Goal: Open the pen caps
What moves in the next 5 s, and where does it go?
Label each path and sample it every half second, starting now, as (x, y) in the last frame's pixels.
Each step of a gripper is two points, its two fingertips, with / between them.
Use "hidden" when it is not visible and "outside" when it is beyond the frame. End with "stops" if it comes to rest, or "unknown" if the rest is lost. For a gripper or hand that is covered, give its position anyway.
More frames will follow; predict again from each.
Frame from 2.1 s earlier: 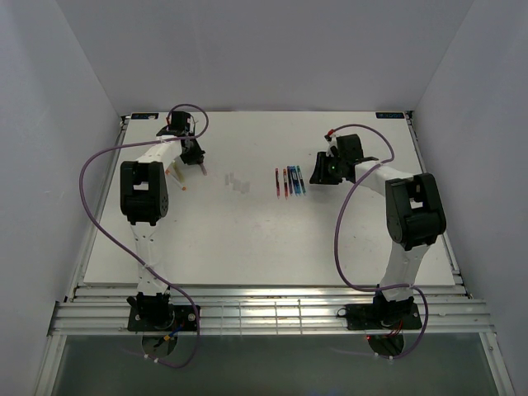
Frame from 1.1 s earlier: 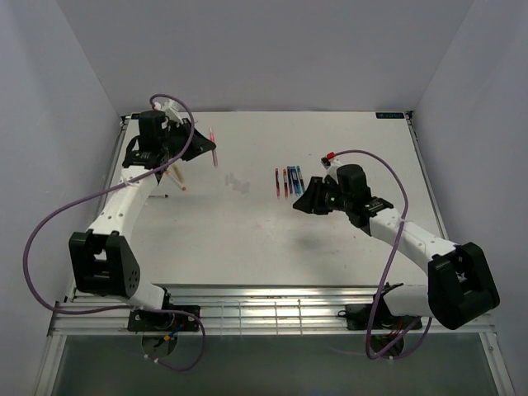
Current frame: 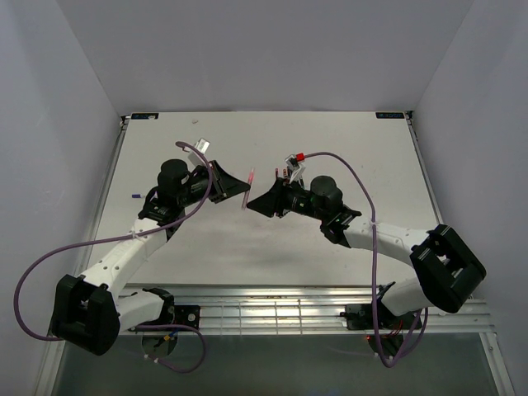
pink highlighter: (248, 190) (248, 191) (249, 193) (249, 197) (250, 200) hidden hidden (284, 210) (271, 213) (268, 216) (266, 219)
translucent pink cap: (251, 175) (250, 176) (251, 177) (250, 179) (249, 181) hidden hidden hidden hidden hidden (258, 217)
robot's left gripper: (249, 186)/(250, 186) (248, 187)/(249, 187) (249, 188)/(250, 188) (244, 186)/(253, 184) (251, 186)/(252, 186) (244, 186)/(246, 185) (232, 170)/(234, 169) (252, 208)/(253, 208) (258, 219)/(260, 219) stops
robot's right gripper: (247, 204)/(252, 202) (246, 205)/(251, 203) (241, 201)/(241, 201) (242, 206)/(243, 206) (243, 211)/(244, 211) (243, 213)/(244, 213) (278, 229)/(280, 229) (286, 223)/(287, 223) (270, 222)/(272, 221) (263, 222)/(268, 221) (264, 222)/(270, 222)

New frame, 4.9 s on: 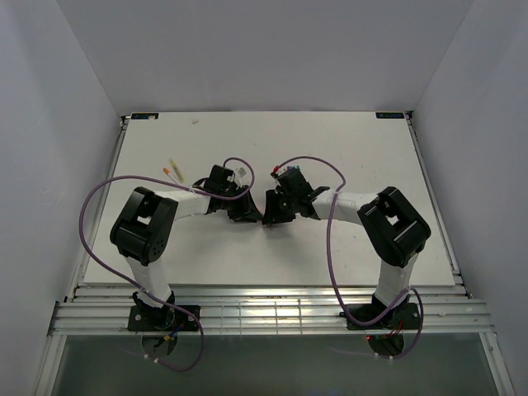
yellow highlighter: (177, 171) (177, 171) (177, 171) (177, 171) (177, 171) (178, 170) (179, 169) (179, 169) (187, 173) (209, 182) (225, 195)
translucent yellow cap: (173, 163) (173, 163) hidden (173, 163) (173, 163) (174, 162) (174, 161) (175, 161) (183, 165) (206, 170) (224, 181)
robot's left gripper: (256, 220)/(262, 218) (249, 214)/(259, 211) (206, 171)/(214, 166) (179, 159)/(185, 155) (169, 162)/(174, 158) (170, 162)/(175, 159) (171, 159)/(174, 157) (173, 159)/(175, 157) (181, 164)/(183, 162) (206, 159)/(208, 158) (226, 178)/(228, 177)
robot's right gripper: (263, 222)/(269, 222) (268, 216)/(275, 215) (275, 220)/(283, 218) (275, 223)/(283, 220) (279, 225)/(286, 222) (279, 223)/(287, 221) (279, 222)/(287, 220) (279, 220)/(286, 218) (278, 222)/(286, 221) (266, 216)/(274, 214) (239, 209)/(246, 207)

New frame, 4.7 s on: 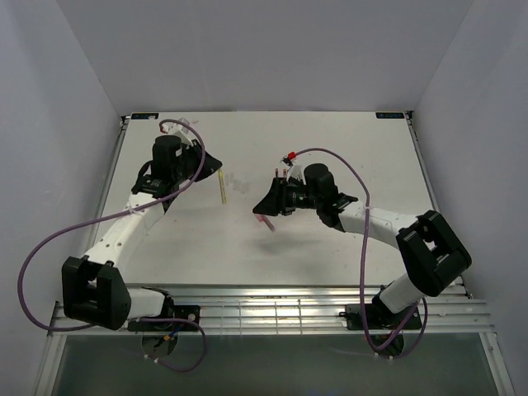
yellow highlighter: (222, 186) (228, 204) (231, 204) (232, 205) hidden hidden hidden (279, 204) (276, 211) (273, 216) (271, 217)
translucent yellow cap: (220, 172) (228, 189) (229, 190) (229, 187) (228, 181) (227, 174) (235, 192) (247, 220) (253, 222) stops
robot's left gripper: (219, 164)/(221, 163) (227, 184)/(230, 184) (229, 184)/(231, 183) (228, 188)/(232, 187) (229, 192)/(231, 191) (230, 173)/(232, 172) (233, 197)/(235, 196) (248, 221)/(250, 220) (255, 219)/(257, 218) stops
robot's right gripper: (253, 210)/(260, 209) (230, 208)/(236, 206) (226, 210)/(228, 210) (225, 211)/(226, 211) (225, 212)/(226, 212) (242, 222)/(243, 222) (278, 211)/(279, 211) (274, 209)/(275, 209) (273, 217)/(274, 216) (270, 218)/(272, 217) (267, 217)/(272, 215)

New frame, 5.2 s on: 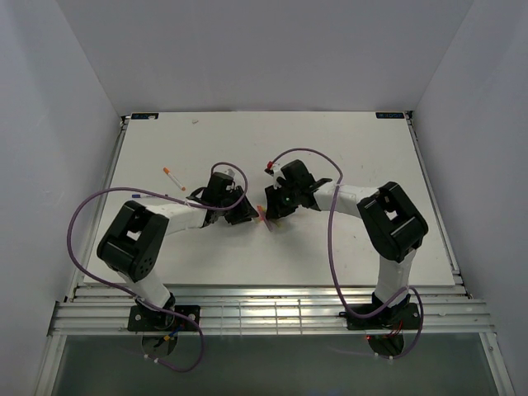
white marker with orange ends: (176, 180) hidden (176, 180) (176, 180) (176, 180) (172, 183) (182, 187) (223, 208) (232, 219) (232, 222) (230, 223)
orange cap: (167, 171) (167, 171) (167, 171) (167, 171) (167, 171) (165, 172) (177, 175) (222, 191) (231, 200) (231, 202) hidden
robot's left gripper: (251, 218)/(258, 214) (222, 189)/(232, 183) (166, 164)/(177, 156) (157, 172)/(169, 164) (159, 174)/(170, 167) (163, 171)/(164, 170) (172, 171)/(173, 171) (219, 173)/(220, 172) (231, 197)/(233, 197) (232, 196)/(233, 196) (230, 203)/(235, 201)
robot's right gripper: (267, 217)/(272, 214) (272, 201)/(278, 198) (279, 223)/(286, 219) (281, 229)/(288, 225) (281, 228)/(288, 224) (281, 228)/(288, 224) (282, 227)/(289, 224) (256, 228)/(263, 226) (227, 234)/(232, 231) (226, 229)/(227, 229) (225, 231)/(226, 231)

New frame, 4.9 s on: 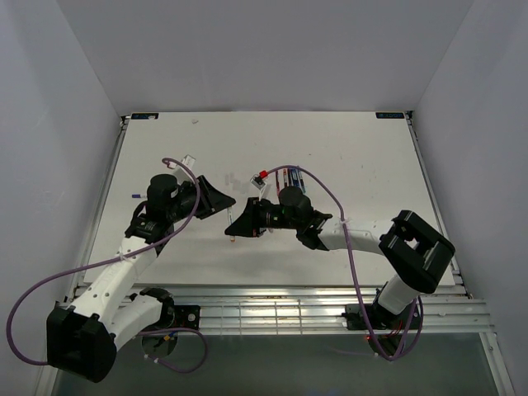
white marker with orange ends: (230, 223) (229, 226) (238, 229) (251, 228) (248, 227) (243, 229) stops
orange cap: hidden hidden (224, 193) hidden (222, 209) (224, 206) stops
robot's left gripper: (230, 202)/(235, 200) (231, 203)/(232, 202) (218, 182)/(219, 181) (221, 205)/(223, 203) (222, 206)/(224, 205) (220, 206)/(226, 202) (205, 203)/(216, 195) (150, 200)/(160, 187) (136, 201)/(145, 187) (130, 201)/(139, 189) (131, 197)/(134, 194)
robot's right gripper: (225, 231)/(226, 231) (226, 233)/(227, 233) (242, 243)/(243, 242) (250, 235)/(252, 234) (247, 234)/(249, 233) (242, 236)/(246, 234) (247, 238)/(252, 235) (252, 232)/(258, 227) (259, 241)/(264, 236) stops

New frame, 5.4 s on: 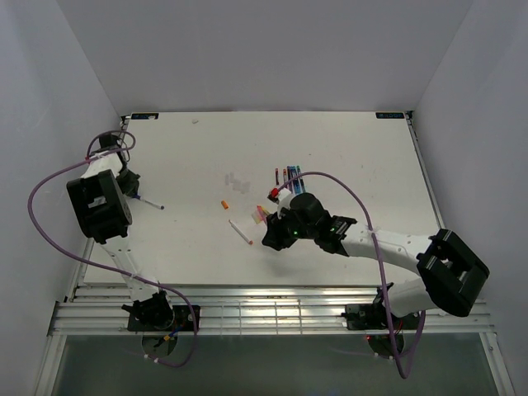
white marker with blue ends: (149, 202) (189, 194) (215, 212) (222, 220) (224, 220) (221, 224) hidden hidden (227, 243) (232, 247) (238, 240)
blue cap: (136, 196) (179, 180) (207, 195) (215, 202) (217, 203) hidden hidden hidden (201, 197) (206, 200) (214, 205)
robot's left gripper: (133, 196)/(134, 194) (165, 164)/(166, 163) (207, 195)/(208, 195) (214, 196)/(215, 195) (215, 198)/(218, 196) (216, 203)/(218, 202) (217, 199)/(219, 197) (218, 205)/(220, 203) (214, 203)/(216, 201) (205, 195)/(206, 193) (216, 203)/(218, 202)
robot's right gripper: (262, 241)/(268, 237) (258, 240)/(266, 235) (232, 227)/(240, 221) (220, 228)/(227, 224) (219, 227)/(220, 227) (216, 228)/(217, 228) (220, 222)/(222, 222) (224, 226)/(226, 225) (225, 240)/(226, 240) (225, 246)/(227, 246) (237, 245)/(239, 244)

